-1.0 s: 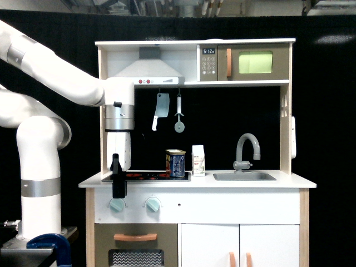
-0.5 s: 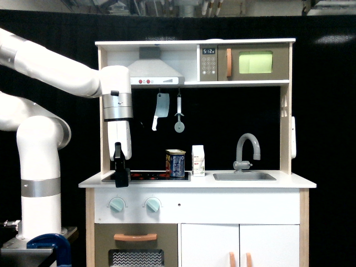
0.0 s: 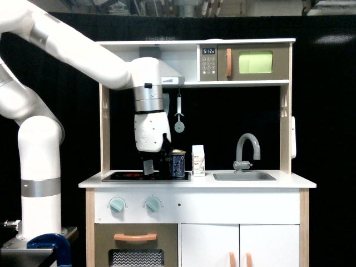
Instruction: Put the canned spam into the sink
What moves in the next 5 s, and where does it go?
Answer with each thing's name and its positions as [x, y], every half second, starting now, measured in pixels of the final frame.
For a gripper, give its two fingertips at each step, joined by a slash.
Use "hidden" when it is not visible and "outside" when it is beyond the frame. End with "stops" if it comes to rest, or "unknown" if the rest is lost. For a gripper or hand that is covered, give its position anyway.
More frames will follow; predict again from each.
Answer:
gripper: [146, 172]/[165, 174] [160, 165]/[189, 164] [167, 165]/[197, 160] [171, 164]/[200, 163] [172, 164]/[202, 163] [171, 164]/[200, 163] [167, 158]/[195, 157] [168, 154]/[195, 153] [168, 154]/[194, 153] [165, 155]/[190, 154] [173, 157]/[180, 157]

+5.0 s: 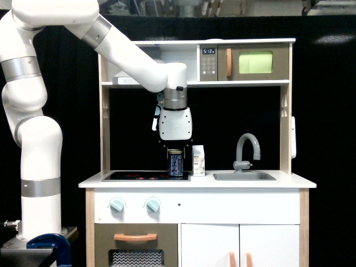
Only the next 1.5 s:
blue spam can: [175, 163] [189, 162] [204, 160] [219, 159]
gripper: [173, 157]/[180, 157] [175, 152]/[175, 152] [200, 157]/[200, 157] [221, 155]/[221, 155]

